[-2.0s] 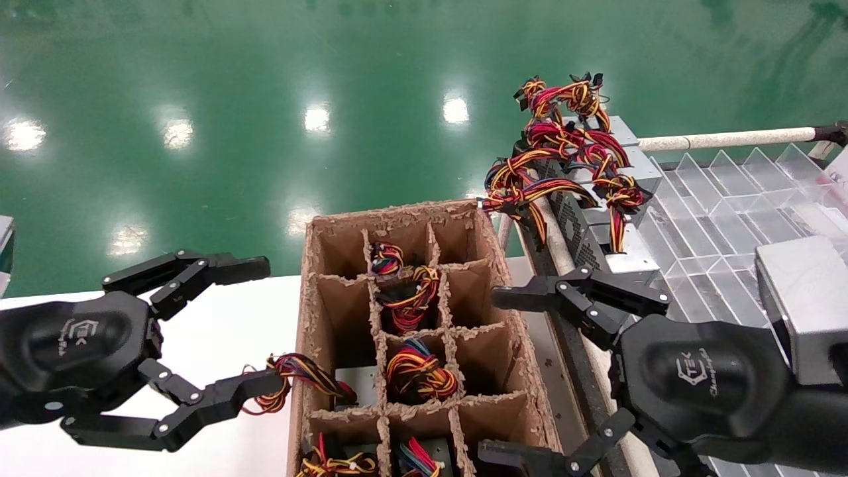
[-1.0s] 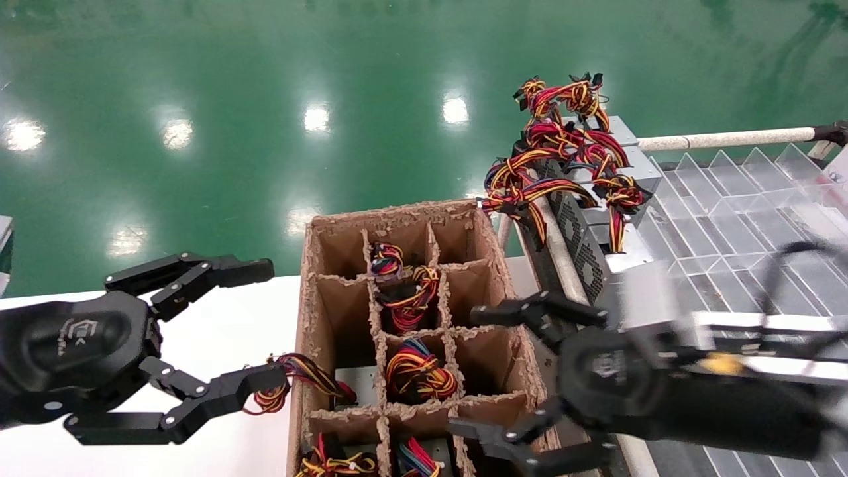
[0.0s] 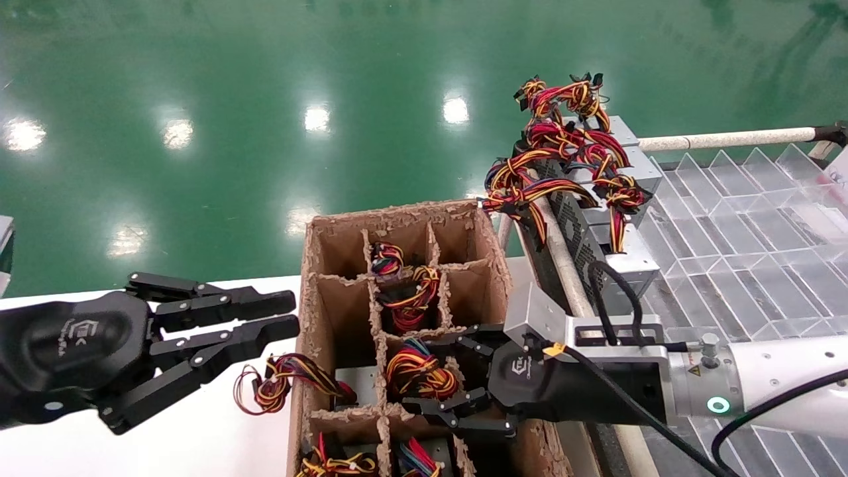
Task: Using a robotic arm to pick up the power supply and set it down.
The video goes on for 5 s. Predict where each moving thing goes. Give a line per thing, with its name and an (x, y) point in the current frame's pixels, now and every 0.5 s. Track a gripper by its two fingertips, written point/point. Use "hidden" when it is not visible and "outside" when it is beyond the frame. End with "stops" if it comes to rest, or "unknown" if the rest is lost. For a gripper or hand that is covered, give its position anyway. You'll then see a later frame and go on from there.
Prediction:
gray power supply with colored cables: (420, 383) (420, 383) (420, 383) (424, 338) (497, 212) (644, 136) (755, 177) (757, 252) (686, 227) (669, 209) (665, 207)
robot's right gripper: (414, 426)/(428, 373) (414, 417)/(420, 392) (412, 392)/(413, 384) (439, 279)/(441, 271) (547, 111)/(548, 102) outside outside (820, 139)/(823, 132) (747, 122)/(750, 116) (730, 108)/(734, 102) (685, 129)/(687, 123)

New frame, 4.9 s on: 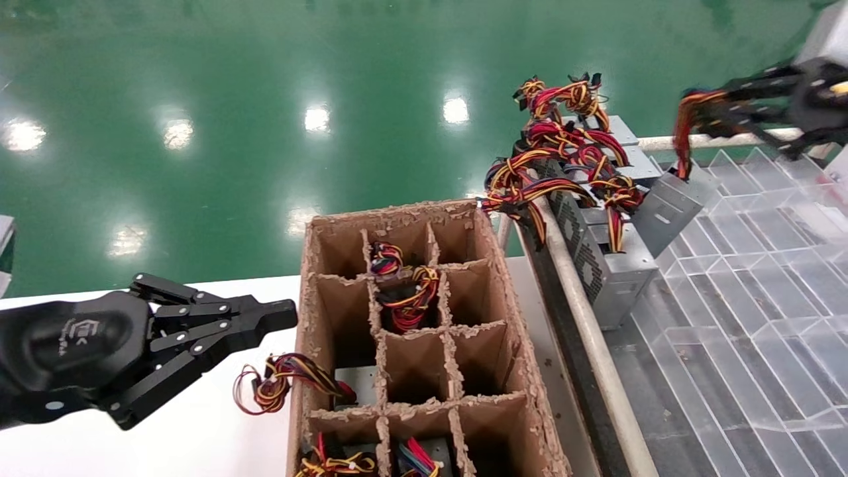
gray power supply with colored cables: (666, 207) (660, 208) (699, 211) (699, 216) (684, 223) (675, 230) (666, 237) (663, 240) (665, 240) (666, 240) (661, 246)
robot's right gripper: (696, 123)/(699, 118) (696, 125)/(698, 119) (783, 107)/(787, 100) (756, 123)/(759, 117) (727, 119)/(730, 113) (669, 127)/(672, 121) (666, 134)/(669, 129) (682, 153)/(685, 148) (694, 152)/(698, 146) (700, 161)/(714, 141) (656, 191)/(681, 150)

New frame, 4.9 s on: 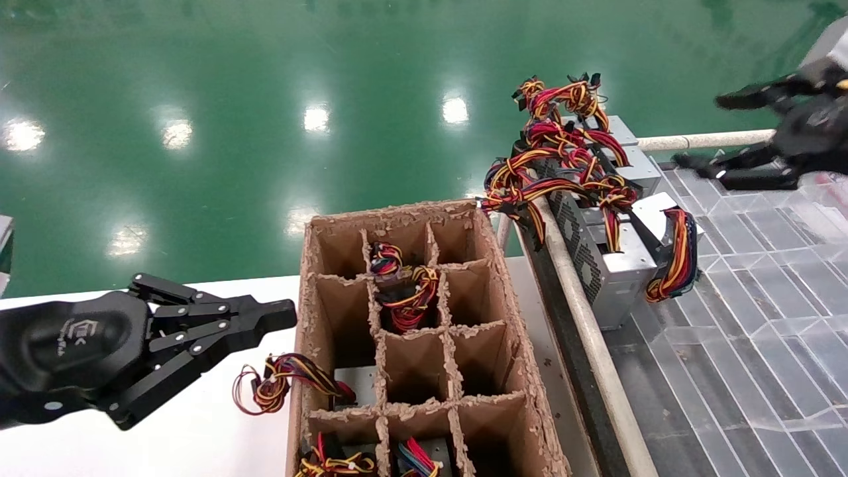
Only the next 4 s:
robot's left gripper: (296, 311)/(296, 305) (296, 311)/(296, 305) (296, 316)/(295, 301) (293, 337)/(288, 283) (283, 361)/(275, 268) (276, 372)/(268, 262) stops
robot's right gripper: (669, 181)/(693, 144) (604, 237)/(628, 182) (551, 297)/(569, 230) (510, 376)/(520, 286) (492, 469)/(493, 342) (492, 474)/(492, 345) (492, 469)/(493, 342) stops

